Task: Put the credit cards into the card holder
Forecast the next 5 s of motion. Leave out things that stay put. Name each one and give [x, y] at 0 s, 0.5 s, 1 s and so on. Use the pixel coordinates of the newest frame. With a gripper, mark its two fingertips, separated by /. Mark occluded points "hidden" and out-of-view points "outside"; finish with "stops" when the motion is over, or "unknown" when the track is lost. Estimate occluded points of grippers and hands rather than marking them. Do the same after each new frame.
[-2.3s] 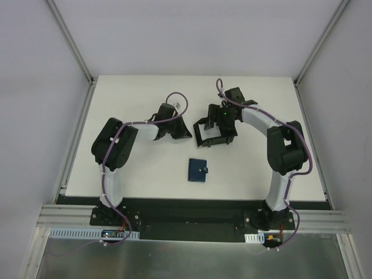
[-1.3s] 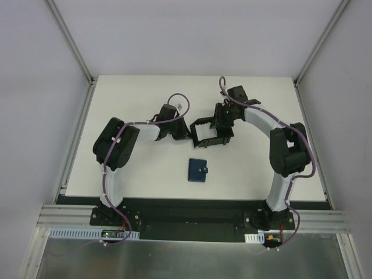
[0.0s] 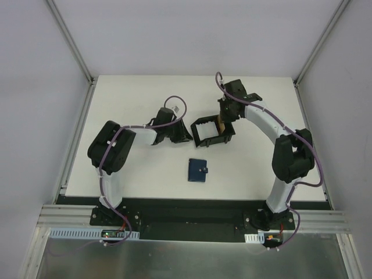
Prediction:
blue card holder: [198, 170] [198, 170] [198, 170] [197, 170] [194, 169] [194, 169] [193, 168] [191, 168] stops
gold credit card: [221, 124] [216, 132] [200, 162] [209, 168] [209, 168] [206, 167] [202, 166] [196, 169] [192, 170] [189, 170] [187, 170]
robot's left gripper: [190, 139]/[193, 138] [180, 147]/[181, 147] [172, 158]/[172, 158] [178, 162]/[178, 162] [182, 167]/[182, 167] [184, 166]/[184, 166] [185, 166]/[185, 166] [186, 164]/[186, 164] [185, 166]/[185, 166] [181, 166]/[183, 165] [177, 160]/[186, 160]
robot's right gripper: [222, 121]/[222, 121] [218, 130]/[218, 130] [198, 162]/[198, 162] [212, 167]/[212, 167] [209, 167]/[209, 167] [205, 167]/[205, 167] [202, 165]/[202, 165] [193, 166]/[193, 166] [190, 169]/[190, 169] stops

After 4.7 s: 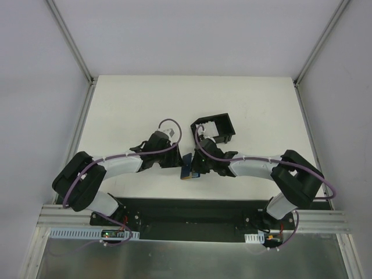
gold credit card: [188, 170] [187, 169] [186, 169] [196, 165] [203, 166] [204, 163] [203, 164] [201, 166] [198, 167] [194, 166] [191, 166]
robot's left gripper: [178, 165]/[184, 164] [177, 159]/[187, 158] [178, 163]/[179, 163] [174, 164]/[174, 164] [174, 165]/[174, 165] [173, 165]/[173, 165] [173, 165]/[173, 165] [173, 165]/[173, 165] [172, 167]/[172, 167] [172, 169]/[172, 169] [174, 170]/[174, 170]
robot's right gripper: [189, 170]/[189, 170] [189, 169]/[189, 169] [189, 169]/[189, 169] [196, 164]/[196, 164] [206, 166]/[206, 166] [205, 163]/[205, 163] [203, 164]/[203, 164] [202, 166]/[202, 166] [197, 167]/[197, 167] [191, 164]/[191, 164] [191, 167]/[191, 167]

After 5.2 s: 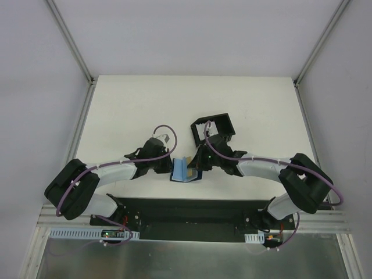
robot's right gripper: [188, 166]/[188, 166] [190, 167]/[190, 167] [194, 170]/[194, 170] [192, 169]/[192, 169] [189, 170]/[189, 170] [190, 170]/[190, 170] [192, 170]/[192, 170] [193, 169]/[193, 169] [197, 168]/[197, 168] [193, 170]/[193, 170] [191, 170]/[191, 170]

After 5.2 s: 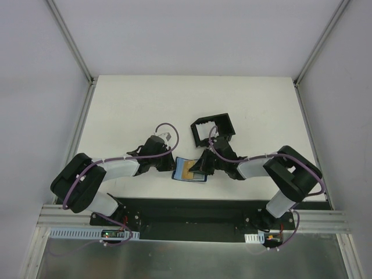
gold credit card: [189, 170] [189, 170] [188, 169] [184, 168] [181, 168] stops
robot's right gripper: [189, 170]/[189, 170] [190, 169]/[195, 172] [187, 170]/[193, 171] [184, 170]/[189, 171] [183, 169]/[185, 170] [187, 162]/[194, 163] [205, 141]/[218, 142] [204, 127]/[218, 128] [204, 125]/[220, 127] [202, 130]/[217, 132] [206, 127]/[216, 129]

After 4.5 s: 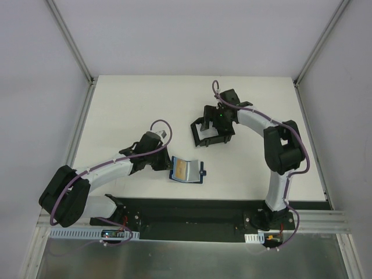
black credit card: hidden hidden hidden [218, 126] [219, 125] [222, 123] [199, 142] [179, 155] [177, 160] [179, 162] [181, 164]
robot's right gripper: [202, 130]/[217, 132] [206, 127]/[216, 129] [209, 127]/[214, 129] [212, 127]/[214, 128] [217, 127]/[217, 127] [222, 122]/[222, 122] [194, 150]/[194, 150] [180, 155]/[180, 155] [178, 160]/[178, 160] [179, 162]/[179, 162] [182, 163]/[182, 163]

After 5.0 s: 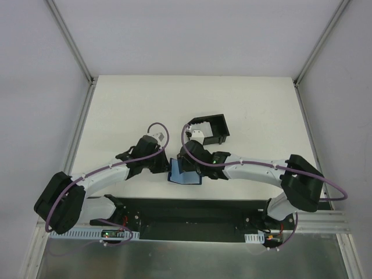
black credit card: [181, 164] [189, 165] [192, 168] [198, 170] [197, 171] [193, 171] [184, 166] [194, 163] [201, 169] [194, 169] [195, 167]
robot's right gripper: [181, 163]/[181, 163] [190, 169]/[190, 169] [193, 166]/[193, 166] [201, 170]/[201, 170] [203, 171]/[203, 171] [195, 171]/[195, 171] [180, 165]/[180, 165] [197, 164]/[197, 164] [204, 169]/[204, 169] [193, 169]/[193, 169] [196, 163]/[196, 163]

